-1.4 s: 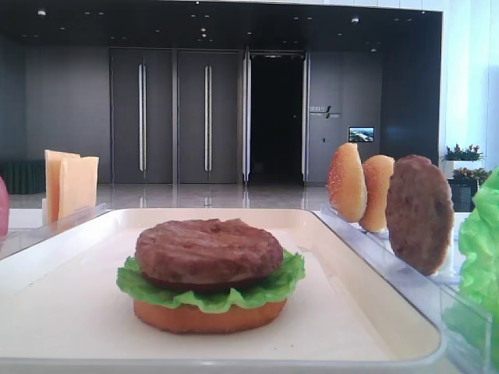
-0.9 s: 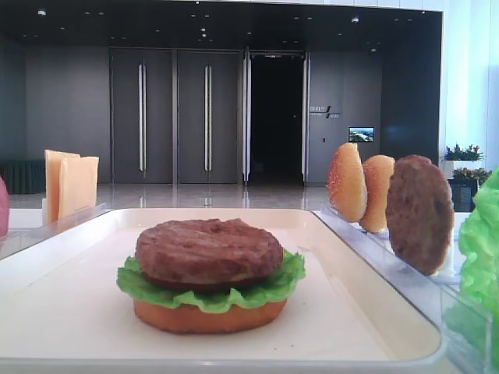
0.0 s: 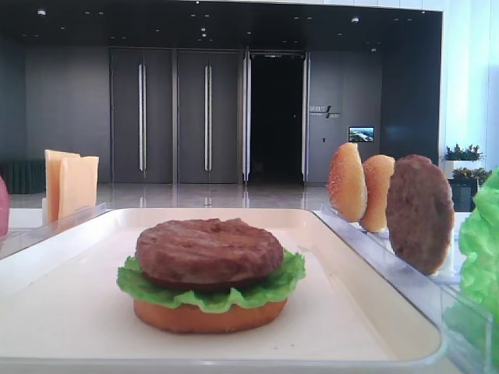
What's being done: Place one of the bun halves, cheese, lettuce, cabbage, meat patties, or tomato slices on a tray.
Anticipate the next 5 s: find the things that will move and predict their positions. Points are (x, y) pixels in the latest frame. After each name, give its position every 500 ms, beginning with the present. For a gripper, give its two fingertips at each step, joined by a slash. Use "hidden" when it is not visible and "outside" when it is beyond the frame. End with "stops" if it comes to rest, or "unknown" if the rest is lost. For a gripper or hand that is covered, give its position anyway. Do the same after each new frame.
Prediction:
robot's left gripper: outside outside outside outside/(7, 106) (71, 114)/(104, 108) (67, 114)/(99, 109) (69, 140)/(101, 136) (70, 155)/(101, 152) (71, 170)/(102, 167) (67, 182)/(95, 181) (73, 183)/(77, 183)

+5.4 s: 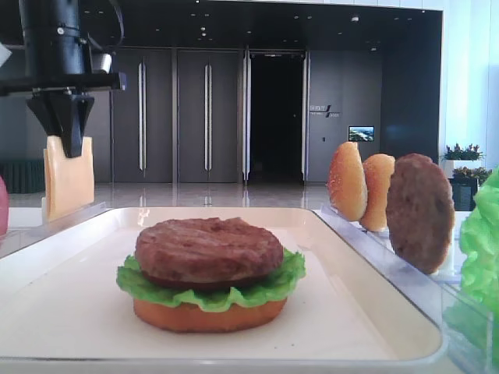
orange cheese slice: (70, 176) (56, 88) (17, 35) hidden hidden hidden (82, 51) (133, 32) (185, 12) (184, 12) (177, 65)
robot's left gripper: (70, 164)/(72, 164) (51, 79)/(53, 79) (6, 21)/(8, 21) outside outside outside (112, 67)/(115, 65) (182, 35)/(185, 33) outside outside (162, 69)/(163, 65)

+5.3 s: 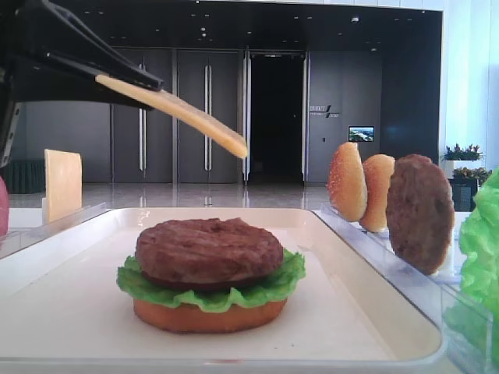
orange cheese slice: (175, 111) (178, 161) (180, 165) (182, 168) (188, 178) (195, 190) (200, 193) (203, 187) (207, 182) (199, 193) (193, 207)
robot's left gripper: (162, 103)/(163, 99) (166, 155)/(167, 151) (169, 161)/(170, 158) (169, 160)/(170, 157) (174, 156)/(174, 153) (188, 179)/(189, 176) (194, 170)/(195, 167) (194, 169)/(195, 166) (194, 169)/(195, 166) (190, 182)/(198, 159) (182, 201)/(206, 139)

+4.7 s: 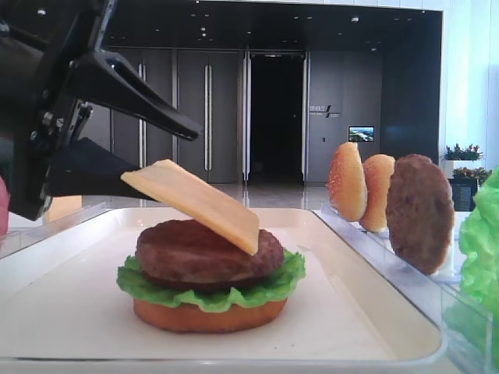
orange cheese slice: (195, 200) (191, 212) (186, 223) (184, 229) stops
robot's left gripper: (184, 196)/(204, 144) (176, 213)/(202, 151) (135, 222)/(172, 166) (93, 228)/(138, 174) (66, 109)/(108, 66) outside outside stops

